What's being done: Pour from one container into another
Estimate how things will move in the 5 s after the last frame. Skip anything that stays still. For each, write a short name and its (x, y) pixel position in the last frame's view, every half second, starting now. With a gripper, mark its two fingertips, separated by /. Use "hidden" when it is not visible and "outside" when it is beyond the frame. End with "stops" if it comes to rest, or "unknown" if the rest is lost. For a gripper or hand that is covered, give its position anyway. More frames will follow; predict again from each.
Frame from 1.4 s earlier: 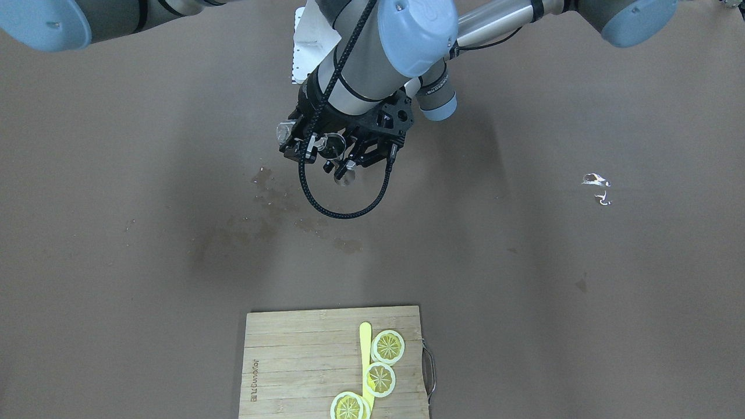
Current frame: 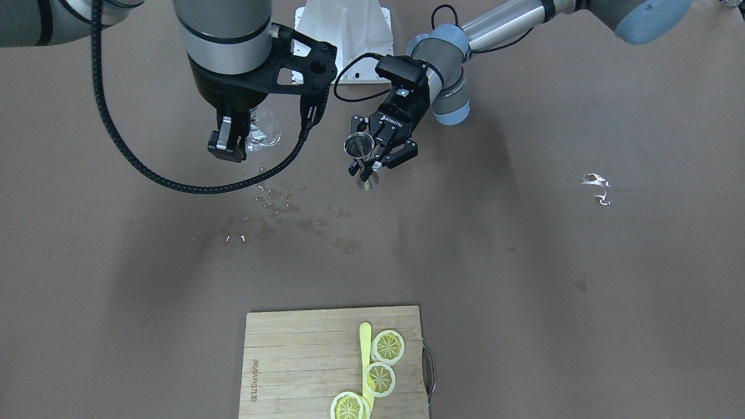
clear glass measuring cup: (262, 129) (237, 148) (213, 166) (191, 185) (170, 203) (152, 218) (138, 229) (125, 240) (117, 241) (109, 242) (107, 239)
steel jigger: (363, 157) (389, 157) (415, 157) (427, 160) (434, 163) (449, 174) (478, 199) (505, 223) (514, 226) (522, 229) (532, 232)
robot's left gripper: (361, 180)/(351, 175) (385, 189)/(375, 184) (416, 181)/(406, 177) (425, 180)/(414, 176) (434, 185)/(423, 181) (450, 196)/(438, 193) (490, 225)/(478, 222) (507, 244)/(495, 242) (517, 250)/(505, 250) (527, 249)/(516, 251) (536, 250)/(526, 253)
robot's right gripper: (247, 126)/(240, 155) (233, 139)/(225, 170) (218, 158)/(210, 189) (183, 174)/(176, 205) (172, 188)/(164, 220) (179, 212)/(168, 244) (171, 225)/(158, 256) (147, 232)/(135, 260) (132, 240)/(122, 266) (126, 239)/(117, 263) (126, 232)/(115, 255)

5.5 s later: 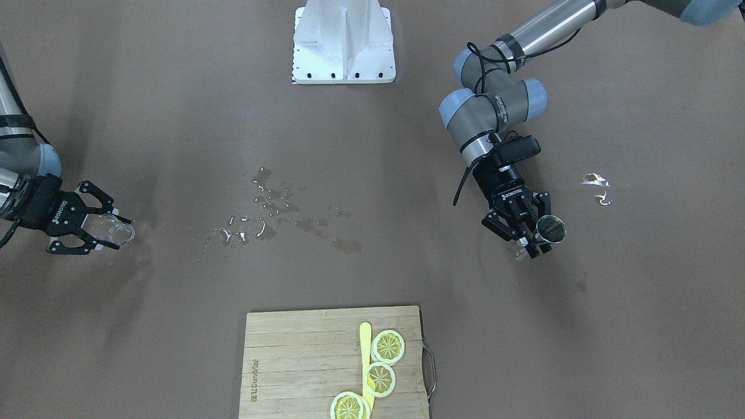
clear glass measuring cup: (112, 232) (120, 233) (128, 234) (135, 235) stops
steel jigger: (541, 236) (545, 240) (549, 244) (553, 247) (551, 248) (549, 248) (547, 249) (544, 249) stops
robot's left gripper: (547, 253)/(538, 257) (556, 255)/(547, 260) (560, 260)/(552, 264) (559, 262)/(552, 267) (558, 263)/(551, 267) (557, 263)/(549, 267) (555, 263)/(547, 268) (550, 262)/(543, 267) (551, 260)/(538, 268) (557, 249)/(524, 268) (556, 245)/(521, 264)
robot's right gripper: (129, 225)/(119, 247) (138, 223)/(129, 244) (143, 230)/(133, 251) (145, 223)/(126, 261) (147, 223)/(128, 262) (149, 223)/(129, 263) (135, 222)/(115, 264) (124, 219)/(103, 267) (107, 226)/(80, 282) (56, 247)/(14, 302) (2, 273)/outside

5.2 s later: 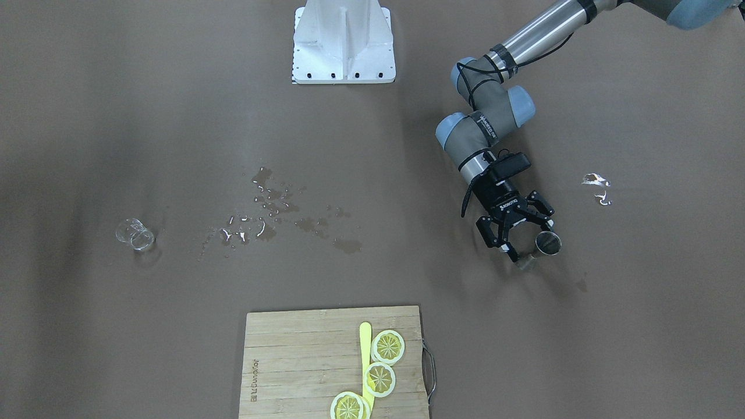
robot's left gripper: (554, 241)/(519, 261) (553, 222)/(516, 239) (564, 201)/(526, 216) (559, 179)/(514, 196) (538, 186)/(487, 201) (563, 240)/(507, 238) (661, 300)/(603, 280) outside/(697, 264) outside outside outside

